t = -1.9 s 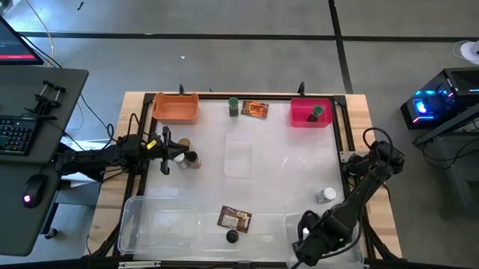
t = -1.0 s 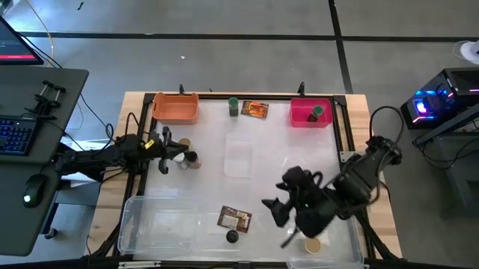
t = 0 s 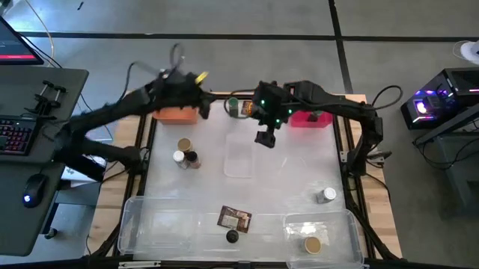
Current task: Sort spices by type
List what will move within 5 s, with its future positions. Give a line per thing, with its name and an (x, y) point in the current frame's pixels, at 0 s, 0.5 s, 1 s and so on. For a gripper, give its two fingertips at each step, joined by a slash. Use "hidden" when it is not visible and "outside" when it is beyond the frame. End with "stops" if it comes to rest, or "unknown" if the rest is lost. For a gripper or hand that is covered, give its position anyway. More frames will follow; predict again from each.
green-capped spice jar: (234, 107) (234, 107) (234, 107) (234, 107) (234, 107) (235, 101) (243, 90) (252, 88) (264, 87) (287, 97) (289, 100)
robot's left gripper: (218, 96)/(219, 97) (227, 92)/(231, 102) (231, 91)/(235, 101) (232, 96)/(236, 106) (232, 99)/(236, 108) (231, 98)/(233, 104) (244, 76)/(246, 83) (250, 83)/(250, 90) (269, 76)/(271, 84) (289, 94)/(292, 101) (293, 95)/(296, 102)
robot's right gripper: (256, 143)/(259, 127) (267, 127)/(270, 113) (268, 119)/(275, 106) (267, 120)/(275, 107) (268, 121)/(276, 108) (269, 122)/(276, 108) (269, 122)/(276, 108) (270, 116)/(277, 100) (277, 101)/(287, 85) (294, 87)/(307, 73) (292, 93)/(306, 80)

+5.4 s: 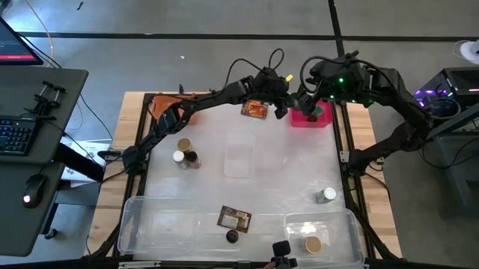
green-capped spice jar: (290, 102) (288, 102) (285, 102) (283, 102) (279, 116) (275, 131) (272, 140) stops
robot's left gripper: (291, 96)/(294, 103) (285, 84)/(287, 91) (278, 95)/(278, 103) (283, 95)/(282, 104) (279, 93)/(279, 102) (271, 120)/(271, 128) (272, 134)/(271, 141) (273, 132)/(272, 142) (271, 124)/(270, 136) (250, 97)/(251, 108) (237, 70)/(238, 83)
robot's right gripper: (292, 94)/(305, 81) (295, 93)/(309, 79) (292, 107)/(304, 91) (292, 104)/(306, 94) (285, 108)/(298, 108) (288, 107)/(300, 107) (288, 110)/(300, 109) (288, 110)/(300, 109) (287, 110)/(299, 108) (272, 121)/(285, 119) (267, 138)/(279, 127)

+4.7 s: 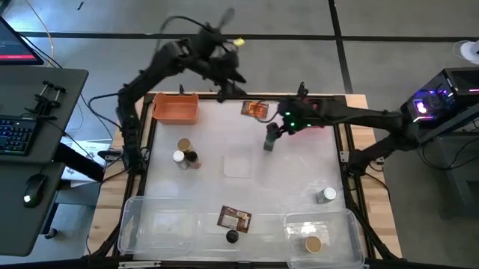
green-capped spice jar: (269, 142) (269, 142) (269, 142) (269, 142) hidden hidden hidden (304, 101) (302, 105) stops
robot's left gripper: (245, 82)/(245, 93) (230, 76)/(231, 89) (223, 84)/(223, 96) (223, 84)/(223, 97) (223, 85)/(223, 97) (223, 86)/(223, 98) (218, 78)/(219, 90) stops
robot's right gripper: (267, 133)/(281, 128) (270, 143)/(276, 128) (268, 146)/(273, 131) (268, 145)/(272, 130) (269, 148)/(270, 133) (270, 143)/(270, 134) (280, 121)/(285, 112) (306, 103)/(314, 100) (299, 104)/(308, 102) stops

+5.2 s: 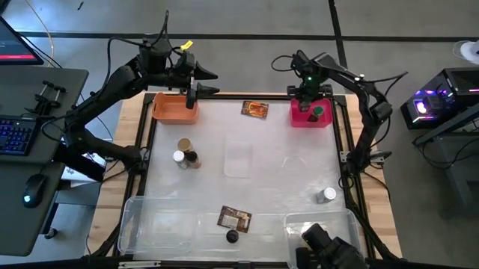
robot's left gripper: (218, 78)/(219, 90) (218, 78)/(219, 90) (218, 78)/(219, 90) (218, 77)/(219, 90) (218, 78)/(219, 90) (219, 76)/(220, 88) (215, 113)/(216, 123) (178, 128)/(189, 132) (178, 135)/(188, 140) (179, 133)/(189, 138) (177, 136)/(188, 142)
robot's right gripper: (301, 103)/(311, 103) (299, 106)/(309, 106) (299, 106)/(309, 106) (299, 108)/(310, 107) (303, 100)/(314, 100) (294, 94)/(304, 94) (261, 72)/(265, 68) (266, 102)/(268, 95) (256, 120)/(260, 114) (254, 124)/(259, 118) (256, 128)/(261, 120)

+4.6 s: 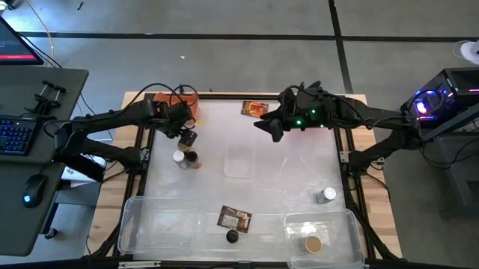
gold-capped spice jar: (186, 147) (186, 147) (186, 147) (186, 147) (186, 147) (187, 142) (194, 118) (207, 86) (216, 56) (217, 110) (228, 161)
robot's left gripper: (179, 133)/(189, 138) (178, 138)/(189, 144) (177, 138)/(189, 143) (180, 141)/(191, 147) (180, 142)/(191, 149) (181, 142)/(189, 149) (186, 112)/(194, 119) (194, 104)/(198, 100) (206, 57)/(199, 48) (214, 113)/(212, 114) (221, 153)/(225, 162)
robot's right gripper: (254, 124)/(259, 118) (256, 128)/(262, 120) (256, 128)/(261, 120) (256, 128)/(261, 120) (256, 128)/(261, 120) (256, 128)/(262, 120) (255, 127)/(261, 119) (257, 117)/(262, 109) (257, 112)/(263, 105) (268, 118)/(271, 110) (294, 106)/(296, 99)

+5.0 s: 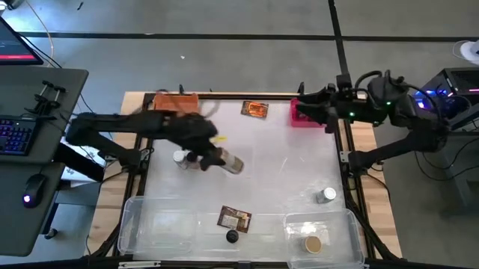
gold-capped spice jar: (228, 161) (239, 152) (244, 157) (250, 161) (257, 171) (253, 190) hidden hidden (230, 188) stops
robot's left gripper: (221, 153)/(225, 162) (235, 144)/(238, 155) (233, 135)/(234, 148) (234, 143)/(233, 158) (261, 168)/(258, 182) (249, 180)/(245, 193) (236, 179)/(230, 190) (235, 178)/(228, 194) (231, 154)/(227, 173) (194, 110)/(200, 128) (183, 110)/(190, 126)
robot's right gripper: (294, 106)/(296, 99) (277, 119)/(281, 111) (276, 133)/(278, 124) (252, 153)/(254, 142) (273, 139)/(274, 129) (285, 132)/(287, 122) (280, 136)/(283, 126) (279, 137)/(282, 127) (277, 134)/(280, 124) (236, 161)/(236, 147) (220, 177)/(221, 165)

